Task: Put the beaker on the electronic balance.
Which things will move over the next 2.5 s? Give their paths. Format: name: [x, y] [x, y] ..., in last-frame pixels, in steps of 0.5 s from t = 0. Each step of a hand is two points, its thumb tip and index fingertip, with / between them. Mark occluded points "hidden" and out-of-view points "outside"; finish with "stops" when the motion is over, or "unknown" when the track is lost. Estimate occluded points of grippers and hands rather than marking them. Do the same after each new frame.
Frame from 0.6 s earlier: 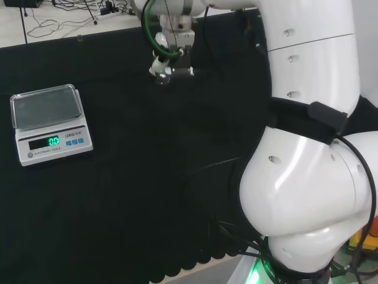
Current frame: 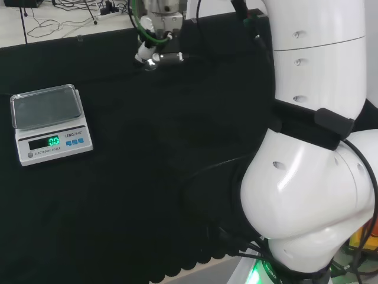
clear glass beaker: [150, 60] [108, 68] [76, 83] [54, 97] [49, 106] [50, 107]
robot hand: [138, 63]/[150, 54] [97, 73]/[105, 60] [66, 91]/[69, 73] [45, 106]/[43, 85] [40, 114]/[36, 92] [40, 117]/[35, 95]

